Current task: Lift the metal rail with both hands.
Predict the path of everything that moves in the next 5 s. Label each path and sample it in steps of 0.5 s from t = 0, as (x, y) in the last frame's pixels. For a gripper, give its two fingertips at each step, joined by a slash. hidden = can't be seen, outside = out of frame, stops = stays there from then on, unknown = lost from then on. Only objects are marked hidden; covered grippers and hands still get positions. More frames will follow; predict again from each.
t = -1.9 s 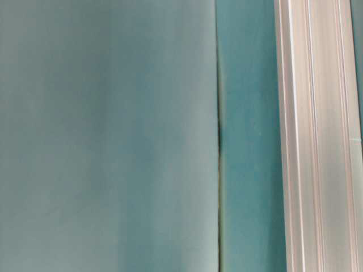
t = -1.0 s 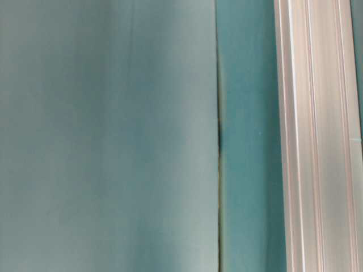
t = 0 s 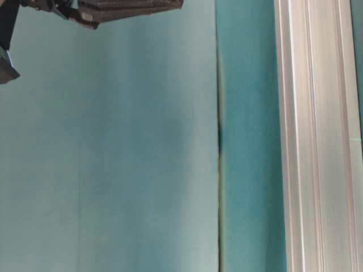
metal rail: (322, 138) (322, 138) (322, 138) (322, 138) (322, 138) (321, 138) (321, 138) (303, 138) (206, 139) (79, 141) hidden
right gripper: (181, 6)/(183, 1) (191, 22)/(192, 16) (233, 24)/(233, 17) (265, 23)/(270, 11) (294, 21)/(306, 3) (308, 14)/(328, 0) (309, 10)/(332, 0) (294, 9)/(317, 0) (208, 9)/(227, 0) outside outside

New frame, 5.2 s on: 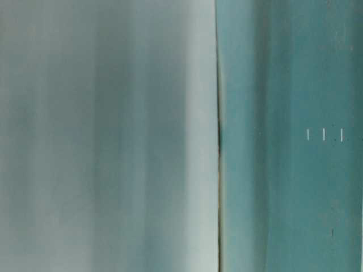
metal rail: hidden hidden (64, 144) (170, 146) (250, 139) (281, 136) (303, 137) (313, 137) (317, 137) (320, 137) (323, 137)
right gripper: outside outside (62, 1)/(79, 0) (169, 4)/(186, 0) (244, 2)/(263, 0) (274, 0)/(291, 0) (296, 0)/(313, 0) (305, 0)/(323, 0) (310, 0)/(328, 0) (314, 0)/(332, 0) (318, 0)/(337, 0)

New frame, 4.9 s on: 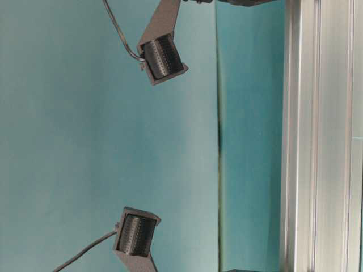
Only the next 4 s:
right gripper: (319, 0)/(337, 0) (316, 0)/(337, 0) (315, 0)/(336, 0) (315, 0)/(336, 0) (308, 9)/(332, 0) (241, 9)/(256, 0) (175, 10)/(181, 0) outside outside

